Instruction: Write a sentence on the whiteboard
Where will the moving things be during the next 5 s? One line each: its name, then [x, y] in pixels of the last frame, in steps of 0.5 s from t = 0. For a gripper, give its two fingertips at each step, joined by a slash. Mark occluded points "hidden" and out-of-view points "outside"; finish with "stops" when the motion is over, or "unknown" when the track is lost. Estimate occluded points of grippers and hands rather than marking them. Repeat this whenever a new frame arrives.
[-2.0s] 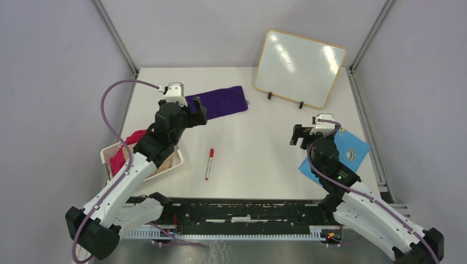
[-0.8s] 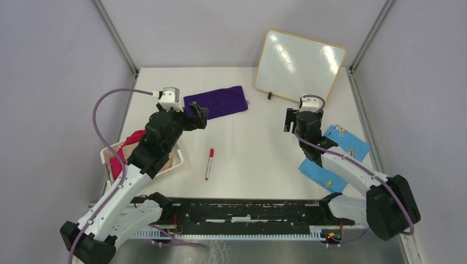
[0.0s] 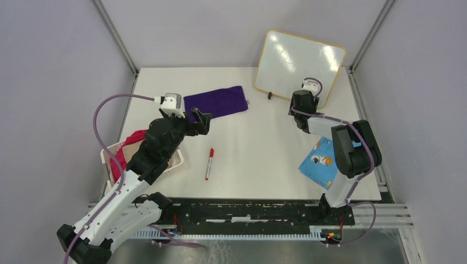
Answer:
yellow-framed whiteboard: [299, 69] [299, 69] [299, 69] [299, 69] [297, 82] [295, 98] [280, 110] [269, 117] [264, 118] [260, 118] [260, 118]
robot's right gripper: [297, 108]/[309, 110] [298, 105]/[307, 107] [300, 105]/[306, 106] [302, 105]/[303, 105] [305, 116]/[307, 117] [301, 136]/[303, 137] [289, 149]/[291, 149] [282, 154]/[284, 154] [279, 153]/[281, 153] [275, 153]/[277, 152] [270, 154]/[279, 152]

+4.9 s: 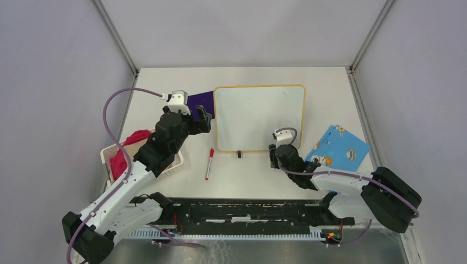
robot's left gripper: [189, 115]/[210, 114] [187, 115]/[208, 114] [197, 129]/[217, 132] [200, 152]/[220, 155] [200, 151]/[219, 154] [204, 160]/[220, 163] [206, 167]/[219, 168] [211, 168]/[219, 169] [208, 165]/[215, 165] [212, 162]/[216, 162] [211, 166]/[212, 166]
robot's right gripper: [271, 155]/[278, 152] [273, 159]/[282, 155] [275, 160]/[286, 155] [278, 157]/[289, 153] stops

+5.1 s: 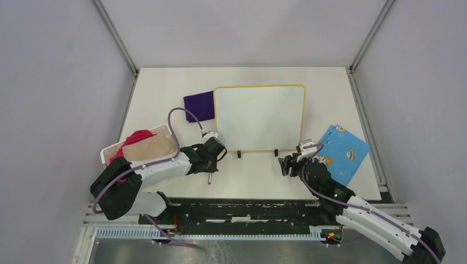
white marker pen: [212, 171] [212, 173] [212, 173] [212, 173] [212, 173] [212, 173] [212, 173] [212, 171] [215, 171] [215, 171] [222, 181]
robot's left gripper: [211, 167]/[212, 167] [207, 169]/[215, 170] [206, 171]/[214, 172] [205, 171]/[213, 171] [206, 170]/[213, 170] [205, 168]/[213, 168] [211, 165]/[219, 166] [211, 164]/[219, 164] [211, 166]/[217, 166] [215, 166]/[217, 166] [224, 178]/[224, 178]
robot's right gripper: [279, 159]/[292, 154] [277, 159]/[289, 154] [274, 158]/[285, 154] [272, 155]/[280, 152] [271, 154]/[275, 152] [267, 154]/[275, 150] [271, 158]/[280, 153] [272, 162]/[281, 156] stops

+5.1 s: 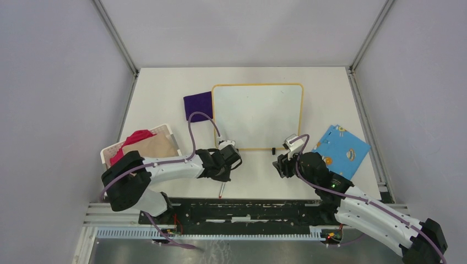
white marker pen: [224, 184] [224, 184] [223, 182] [226, 168] [239, 151] [248, 150] [250, 150] [253, 153] [255, 156] [255, 159] [255, 162]
red marker cap: hidden hidden hidden hidden [239, 133] [247, 132] [250, 131] [253, 137] [254, 142] stops
robot's left gripper: [225, 177]/[226, 178] [225, 175]/[228, 176] [227, 175]/[227, 175] [228, 158]/[228, 158] [240, 140]/[240, 140] [249, 141]/[249, 141] [251, 141]/[251, 141] [253, 145]/[256, 150] [258, 144]/[262, 153] [260, 147]/[262, 151] [259, 147]/[260, 149]
robot's right gripper: [273, 163]/[281, 157] [274, 163]/[282, 157] [274, 164]/[282, 158] [272, 162]/[280, 156] [257, 163]/[263, 150] [252, 158]/[254, 146] [248, 156]/[248, 147] [248, 153]/[248, 153] [251, 158]/[251, 158] [251, 160]/[251, 160] [251, 164]/[251, 159]

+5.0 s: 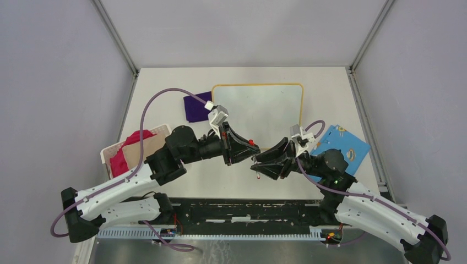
white marker pen: [255, 162] [256, 164] [258, 167] [260, 168] [267, 161] [280, 156] stops
red marker cap: [252, 144] [251, 145] [250, 146] [247, 145] [237, 137] hidden hidden hidden hidden hidden hidden
robot's left gripper: [259, 147]/[260, 150] [259, 149]/[260, 151] [257, 150]/[258, 152] [256, 144]/[257, 146] [232, 135]/[234, 136] [215, 161]/[217, 161] [216, 170]/[219, 171] [213, 168]/[215, 168] [214, 167]/[216, 167] [212, 167]/[217, 167] [209, 168]/[215, 169]
robot's right gripper: [251, 166]/[252, 158] [250, 161]/[251, 149] [250, 157]/[250, 157] [254, 161]/[254, 161] [264, 148]/[264, 148] [275, 149]/[275, 149] stops

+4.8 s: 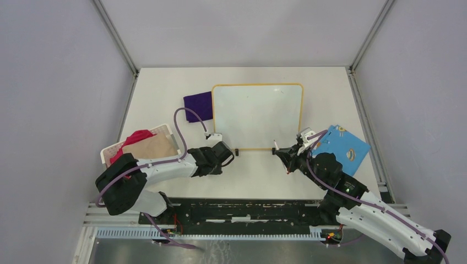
white marker pen: [281, 157] [279, 156] [274, 157] [267, 159] [263, 162] [263, 162] [260, 151] [248, 120] [239, 100] [232, 96] [238, 98]
robot's left gripper: [211, 167]/[217, 168] [210, 153]/[223, 153] [221, 135]/[236, 139] [249, 145]/[256, 157] [256, 149]/[259, 156] [258, 153]/[258, 153] [248, 139]/[248, 139] [228, 111]/[228, 111] [216, 94]/[216, 94] [207, 91]/[207, 91] [222, 92]/[222, 92]
robot's right gripper: [277, 150]/[277, 150] [277, 150]/[277, 150] [269, 148]/[269, 148] [260, 153]/[260, 153] [256, 155]/[256, 155] [256, 157]/[256, 157] [260, 156]/[265, 142] [248, 135]/[251, 120] [234, 116]/[233, 102] [239, 101]/[239, 92] [245, 99]/[244, 91]

